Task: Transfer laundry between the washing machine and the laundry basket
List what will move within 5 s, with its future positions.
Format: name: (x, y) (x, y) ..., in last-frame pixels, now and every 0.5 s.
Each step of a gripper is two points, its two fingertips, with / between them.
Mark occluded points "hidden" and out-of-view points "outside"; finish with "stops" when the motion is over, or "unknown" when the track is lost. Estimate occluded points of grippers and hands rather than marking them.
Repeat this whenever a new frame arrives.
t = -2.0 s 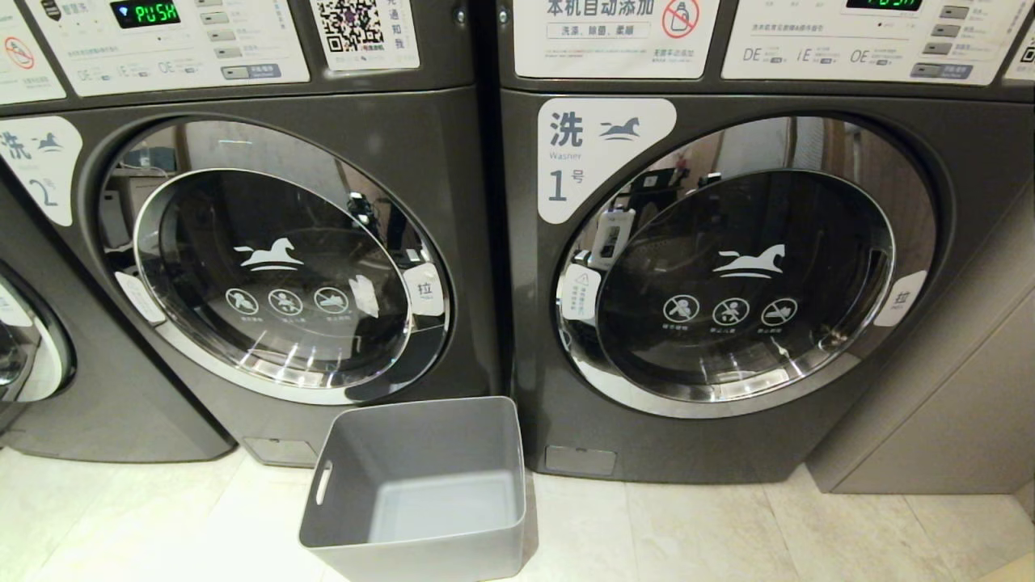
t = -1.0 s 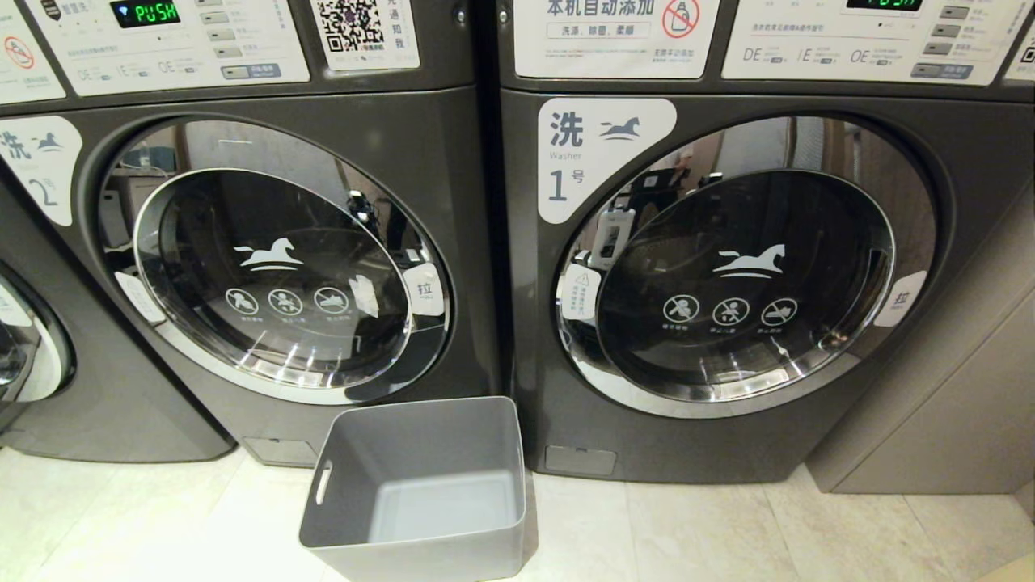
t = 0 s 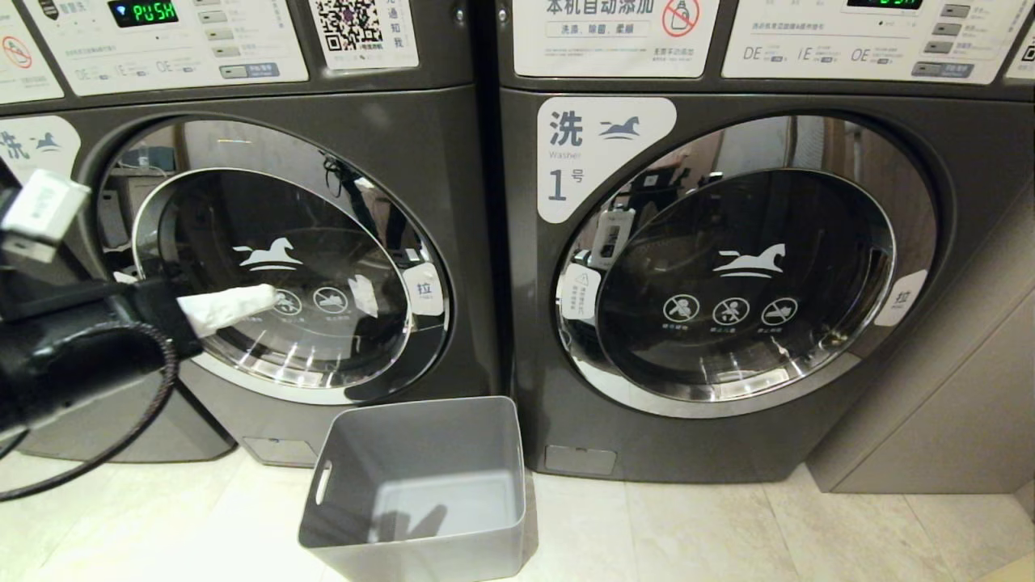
robot's left gripper: (271, 282)/(272, 281) (327, 317)/(340, 316) (351, 306)/(381, 312) (370, 292)/(406, 306) (385, 292)/(418, 306) (405, 288)/(438, 304) (405, 286)/(440, 301) (392, 289)/(429, 302) (390, 291)/(427, 303) (404, 282)/(439, 295) (423, 283)/(458, 297)

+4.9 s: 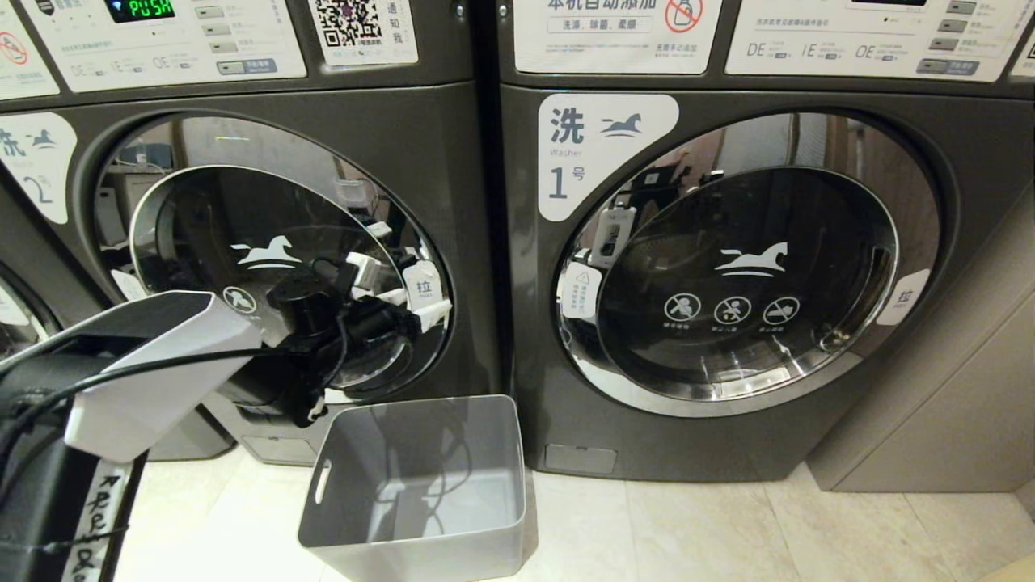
round glass washing machine door: (275, 264) (275, 264) (275, 264) (272, 264) (271, 264) (268, 265) (265, 267) (263, 274) (261, 276) (258, 279) (254, 282)
robot's left gripper: (419, 284)/(454, 298) (434, 287)/(468, 300) (439, 291)/(463, 300) (449, 302)/(466, 311) (457, 307)/(472, 318) (462, 311)/(476, 324) (464, 319)/(476, 333) (463, 320)/(475, 334) (453, 325)/(463, 340) (449, 326)/(461, 343) (432, 321)/(456, 345)

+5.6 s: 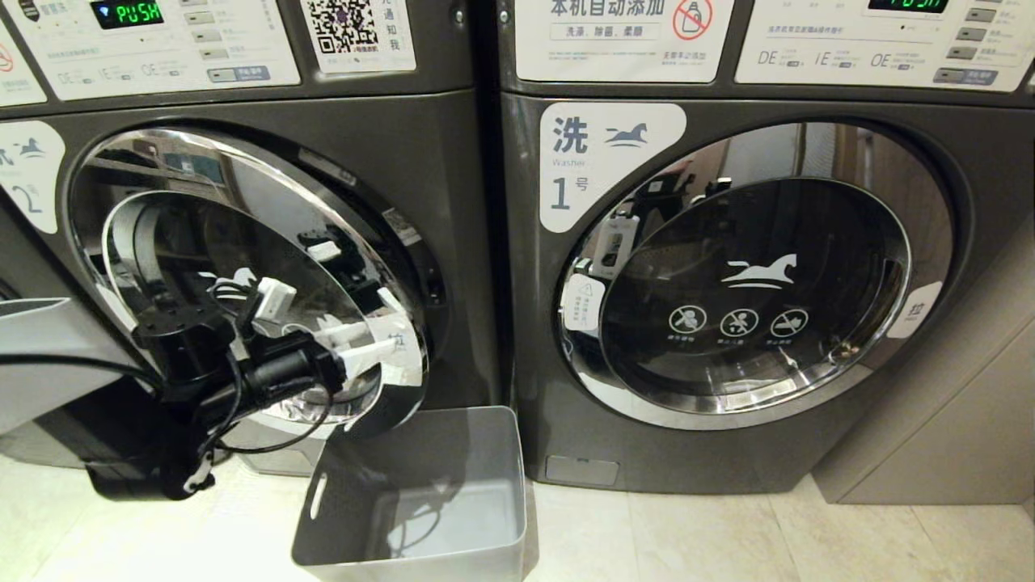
round glass washing machine door: (249, 286) (244, 291) (236, 301) (220, 313) (170, 348) (126, 378) (93, 394) (60, 411) stops
robot's left gripper: (372, 322)/(400, 340) (353, 330)/(385, 346) (283, 314)/(332, 318) (147, 265)/(213, 255) outside outside outside (21, 429)/(26, 431) outside (51, 520)/(55, 520) (38, 380)/(43, 379)

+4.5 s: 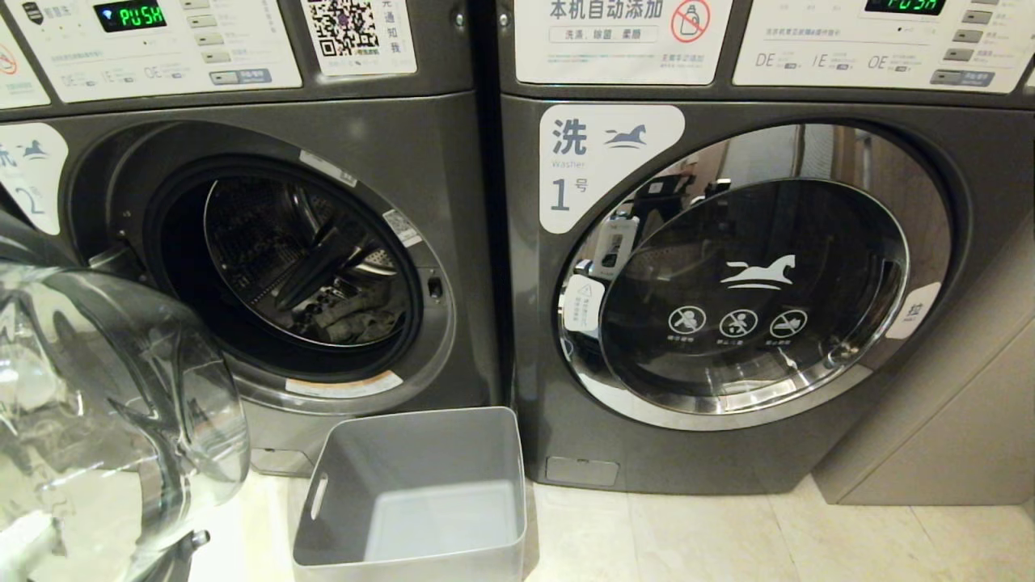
round glass washing machine door: (53, 414) (53, 414) (53, 414) (49, 417) (24, 425) (9, 428) (7, 426) (5, 423) (3, 420) stops
robot's left gripper: (54, 506)/(58, 507) (35, 380)/(40, 380) outside outside outside outside outside stops

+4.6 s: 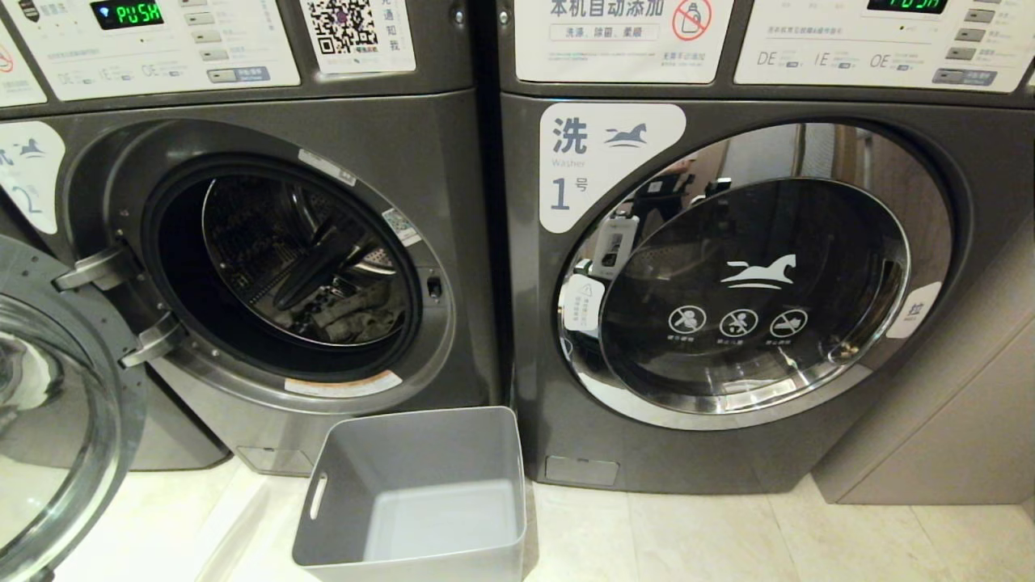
round glass washing machine door: (3, 417) (3, 411) (2, 406) (2, 396) (3, 387) (3, 374) (3, 370) (6, 371) (19, 368) (46, 366) (78, 365)
robot's left gripper: outside outside outside (67, 496)/(72, 496) outside outside outside stops

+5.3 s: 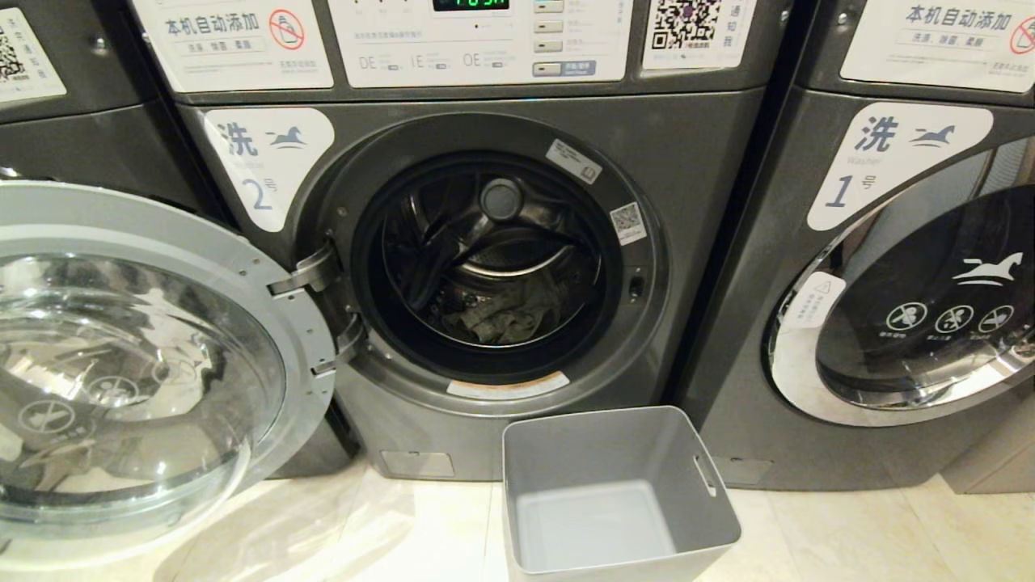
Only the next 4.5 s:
round glass washing machine door: (103, 364) (152, 361) (207, 362) (221, 364) (218, 362) (189, 355) (161, 346) (149, 339) stops

